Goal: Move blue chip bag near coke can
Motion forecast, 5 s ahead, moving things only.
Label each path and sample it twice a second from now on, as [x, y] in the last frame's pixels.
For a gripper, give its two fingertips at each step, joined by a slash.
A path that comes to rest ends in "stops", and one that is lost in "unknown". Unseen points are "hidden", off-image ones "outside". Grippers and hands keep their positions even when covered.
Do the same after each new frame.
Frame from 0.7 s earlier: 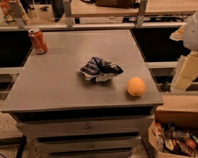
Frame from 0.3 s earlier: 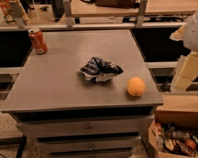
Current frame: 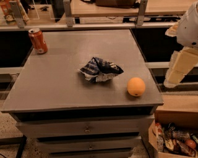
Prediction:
blue chip bag: [101, 70] [101, 70] [101, 70] [101, 70] [101, 70] [100, 70] [100, 71] [99, 72] [98, 74] [97, 76] [97, 69]
robot gripper: [169, 85]/[166, 33] [148, 75]/[147, 29] [135, 74]/[136, 32] [126, 79]/[128, 39] [117, 85]/[120, 46] [115, 82]/[118, 54] [114, 79]/[115, 62] [113, 76]/[114, 70] [112, 75]/[113, 72] [112, 74]/[113, 71] [112, 66]/[113, 63]

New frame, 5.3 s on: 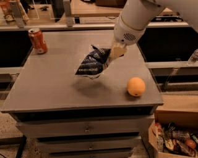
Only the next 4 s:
blue chip bag: [97, 62] [91, 51] [80, 44] [70, 44] [60, 44] [53, 44] [53, 43] [51, 42] [60, 54]
robot gripper: [111, 58]/[112, 56] [105, 47]/[106, 44] [94, 40]/[94, 37] [82, 39]/[83, 36] [71, 37]/[71, 34] [63, 36]/[63, 33] [62, 35]/[62, 32] [61, 35]/[61, 32] [58, 38]/[61, 29]

